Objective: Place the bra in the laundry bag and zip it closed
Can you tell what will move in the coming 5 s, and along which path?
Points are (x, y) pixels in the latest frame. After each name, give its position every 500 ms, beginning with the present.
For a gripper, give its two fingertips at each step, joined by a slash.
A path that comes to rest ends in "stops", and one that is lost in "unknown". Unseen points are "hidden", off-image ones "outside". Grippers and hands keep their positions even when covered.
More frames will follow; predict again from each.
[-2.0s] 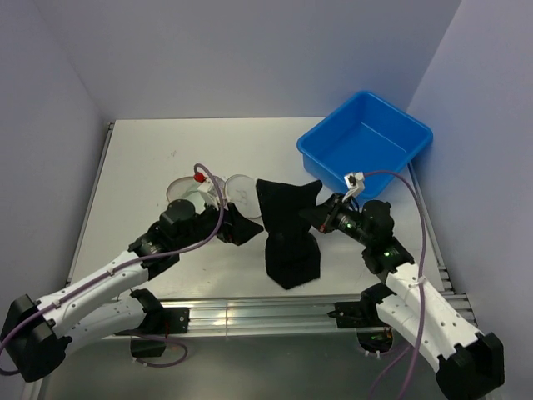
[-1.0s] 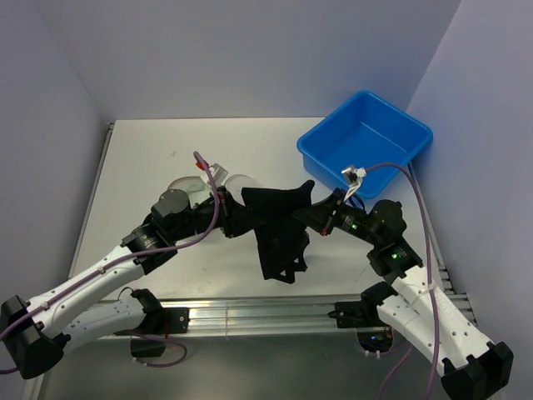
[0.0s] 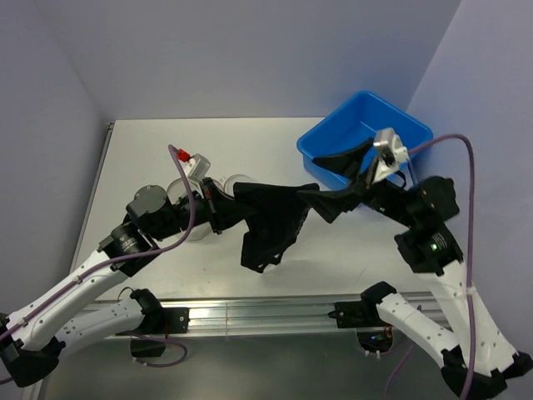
black bra: (271, 221) (272, 217) (273, 197) (272, 191) (275, 188) (277, 192) (277, 191) (277, 190) (275, 195) (269, 197) (264, 199)
robot's left gripper: (256, 207)/(256, 207) (256, 206)/(256, 206) (233, 199)/(249, 217) (233, 215)/(250, 230) (255, 227)/(256, 228) (265, 229)/(265, 229) (254, 216)/(263, 233) (246, 207)/(261, 221) (242, 204)/(257, 221) (260, 214)/(260, 214) (256, 192)/(256, 192)
robot's right gripper: (297, 189)/(311, 159) (280, 208)/(282, 196) (284, 176)/(284, 176) (287, 164)/(287, 164) (287, 161)/(287, 161) (302, 161)/(302, 161) (295, 157)/(295, 157) (292, 163)/(292, 163) (287, 168)/(287, 168) (288, 167)/(288, 167) (304, 228)/(307, 198)

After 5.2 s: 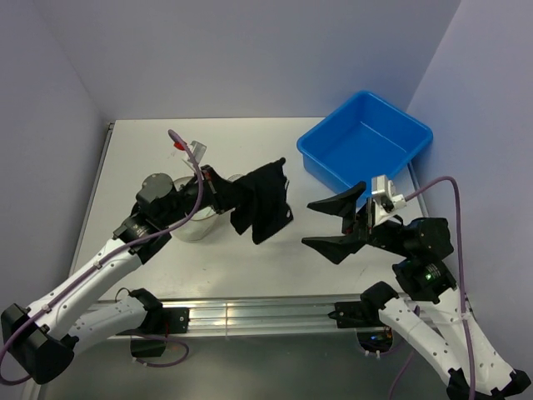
black bra: (262, 200) (262, 213) (265, 230) (265, 237) (261, 231) (248, 215) (226, 190) (203, 166) (198, 177) (203, 202) (216, 214)
white mesh laundry bag: (212, 204) (212, 204) (212, 204) (212, 204) (212, 204) (212, 204) (212, 204) (212, 204) (213, 206) (216, 210) (225, 219)
robot's left gripper: (253, 190)/(253, 190) (250, 196)/(250, 196) (252, 222)/(252, 222) (254, 229)/(254, 229) (251, 215)/(252, 220) (184, 180)/(199, 181) (162, 209)/(175, 203) (169, 203)/(175, 200) (171, 201)/(171, 201) (177, 193)/(177, 193) (194, 197)/(194, 197)
robot's right gripper: (301, 235)/(307, 203) (283, 202)/(296, 179) (290, 222)/(293, 184) (273, 245)/(264, 212) (265, 237)/(264, 230) (250, 215)/(250, 213) (225, 160)/(225, 158) (197, 151)/(198, 149) (195, 167)/(196, 166) (196, 206)/(196, 205) (209, 218)/(209, 217)

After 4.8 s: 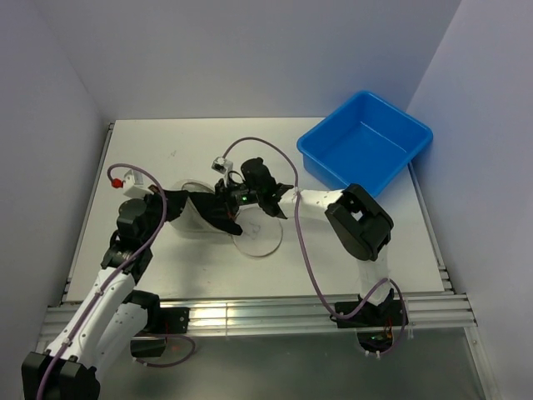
black bra: (214, 211) (220, 221) (223, 222) (228, 223) (227, 223) (227, 223) (227, 223) (230, 217) (239, 213) (251, 221) (254, 227)
white mesh laundry bag: (223, 219) (228, 219) (230, 217) (234, 219) (233, 223) (232, 226) (231, 226) (234, 220) (247, 214) (265, 216) (263, 219)
robot's left gripper: (186, 191)/(186, 191) (202, 208)/(202, 208) (209, 214)/(209, 214) (212, 212)/(212, 212) (212, 211)/(212, 211) (211, 209)/(211, 209) (211, 208)/(211, 208) (211, 209)/(211, 209) (208, 202)/(208, 202) (235, 213)/(235, 213) (240, 212)/(240, 212)
robot's right gripper: (205, 216)/(206, 215) (204, 212)/(205, 211) (209, 202)/(210, 203) (215, 206)/(231, 206) (226, 208)/(253, 204) (277, 239)/(289, 239) (277, 259)/(290, 260) (278, 253)/(278, 253) (302, 186)/(302, 186) (318, 189)/(318, 189) (233, 187)/(249, 181)

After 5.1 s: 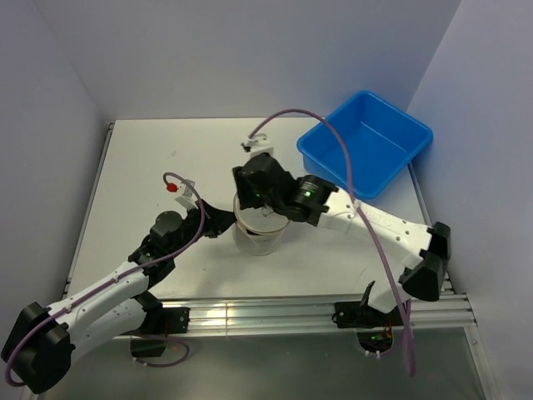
white mesh laundry bag: (260, 220) (260, 217) (260, 215) (262, 211) (264, 205) stops
robot's left gripper: (238, 214)/(238, 214) (235, 211)/(235, 211) (238, 206)/(238, 206) (241, 197)/(241, 197) (241, 185)/(250, 184) (220, 185)/(232, 184) (275, 236)/(281, 237) (283, 236)/(294, 236) (285, 231)/(295, 231) (286, 229)/(294, 229) (287, 230)/(287, 230)
robot's right gripper: (239, 192)/(257, 187) (290, 207)/(307, 212) (283, 198)/(295, 203) (286, 200)/(293, 204) (290, 206)/(292, 208) (292, 200)/(293, 200) (292, 201)/(293, 202) (292, 205)/(292, 206) (292, 206)/(292, 207) (290, 209)/(291, 209) (288, 210)/(289, 210)

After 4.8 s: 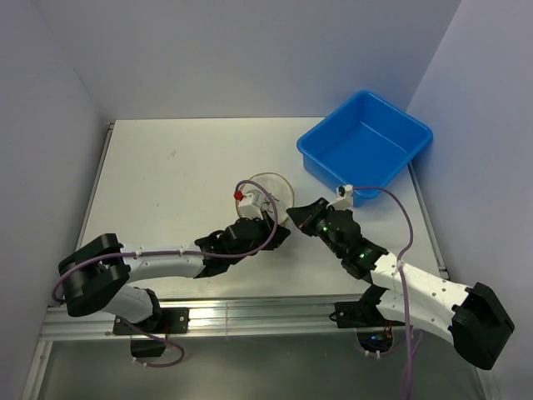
white mesh laundry bag: (266, 208) (267, 205) (256, 205) (256, 212) (257, 213) (257, 213) (262, 208) (252, 209) stops
robot's left gripper: (288, 230)/(288, 230) (271, 232)/(271, 232) (248, 227)/(248, 227) (260, 229)/(260, 229) (269, 233)/(269, 233) (270, 234)/(270, 234) (249, 231)/(250, 231) (243, 228)/(243, 228) (259, 233)/(259, 233) (265, 236)/(265, 236) (265, 236)/(265, 236)
robot's right gripper: (288, 210)/(289, 211) (291, 203)/(292, 204) (277, 188)/(279, 188) (270, 215)/(286, 217) (268, 218)/(277, 221) (274, 217)/(274, 217) (290, 201)/(290, 201) (275, 187)/(277, 188) (273, 224)/(285, 226) (271, 222)/(275, 223) (273, 215)/(273, 215)

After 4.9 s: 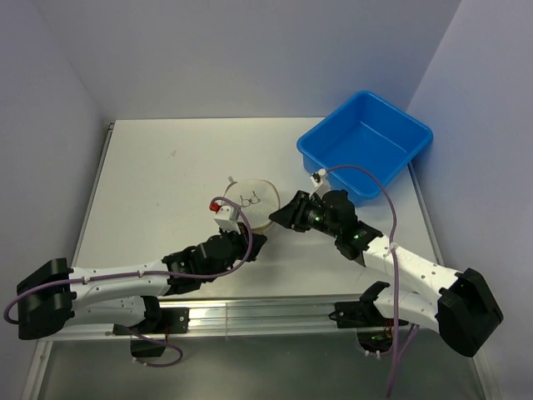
white mesh laundry bag: (252, 212) (247, 209) (247, 208) (251, 209) (250, 211) (248, 211) (246, 211) (246, 213) (244, 215) (247, 210) (256, 200)
robot's left gripper: (265, 236)/(265, 236) (253, 234)/(254, 234) (247, 235)/(247, 236) (260, 235)/(260, 235) (262, 236)/(262, 236) (246, 236)/(246, 236) (246, 238)/(247, 238) (260, 237)/(260, 237) (260, 238)/(260, 238) (236, 228)/(236, 228) (224, 228)/(227, 228)
robot's right gripper: (270, 216)/(275, 217) (283, 198)/(283, 198) (266, 183)/(276, 186) (268, 211)/(281, 213) (266, 221)/(268, 222) (281, 205)/(281, 205) (272, 187)/(283, 190) (264, 213)/(276, 216) (267, 214)/(267, 214) (268, 203)/(268, 203) (274, 193)/(283, 195)

